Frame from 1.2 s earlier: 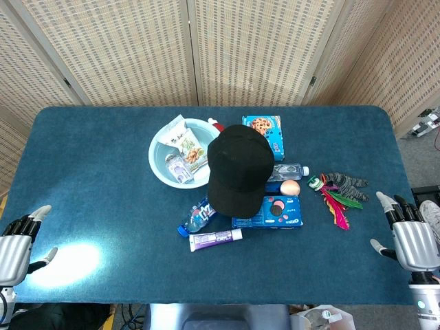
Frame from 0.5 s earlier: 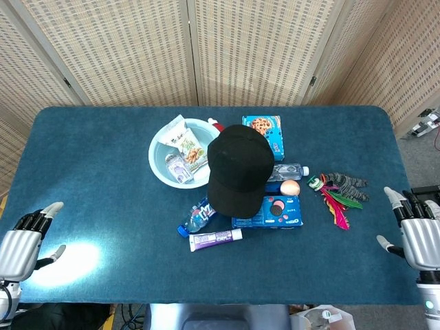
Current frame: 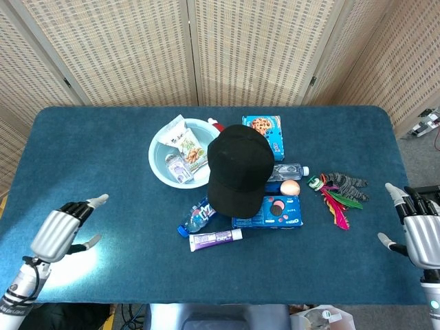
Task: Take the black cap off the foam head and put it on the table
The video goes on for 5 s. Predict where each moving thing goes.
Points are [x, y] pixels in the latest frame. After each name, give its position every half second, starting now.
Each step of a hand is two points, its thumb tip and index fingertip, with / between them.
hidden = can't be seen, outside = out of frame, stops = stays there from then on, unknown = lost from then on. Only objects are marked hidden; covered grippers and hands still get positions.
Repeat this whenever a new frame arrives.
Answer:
black baseball cap: [240, 170] [240, 170] [240, 170] [240, 170] [240, 170] [241, 169] [241, 167] [242, 158] [240, 143] [225, 123] [186, 102]
left robot hand: [100, 236]/[107, 197] [152, 230]/[168, 205] [186, 225]/[199, 207] [210, 222]/[225, 207] [225, 219]/[239, 205] [231, 216]/[244, 204] [231, 212]/[244, 202] [231, 196]/[242, 186] [229, 170]/[237, 160] [211, 134]/[217, 123] [168, 109]/[173, 98]
right robot hand: [379, 234]/[386, 184] [383, 239]/[391, 188] [382, 242]/[390, 192] [386, 243]/[395, 194] [392, 244]/[403, 195] [396, 245]/[408, 195] [397, 245]/[410, 195] [398, 245]/[413, 195] stops

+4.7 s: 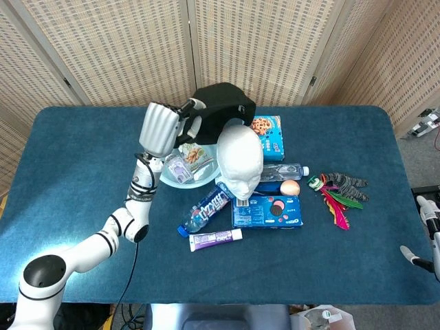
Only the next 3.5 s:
black baseball cap: [215, 113] [167, 94] [125, 135] [112, 169] [115, 180] [118, 183] [121, 188] [121, 190]
left robot hand: [199, 118]/[205, 107] [147, 104]/[152, 92] [107, 144]/[112, 134] [95, 180]/[101, 171] [109, 207]/[116, 197] [120, 214]/[129, 203] [114, 223]/[130, 189] [91, 229]/[96, 186]
right robot hand: [401, 247]/[418, 197] [397, 247]/[413, 197] [388, 245]/[400, 195] [385, 245]/[396, 195] [384, 247]/[395, 197] [389, 249]/[401, 199] [387, 247]/[399, 198] [385, 247]/[393, 198]

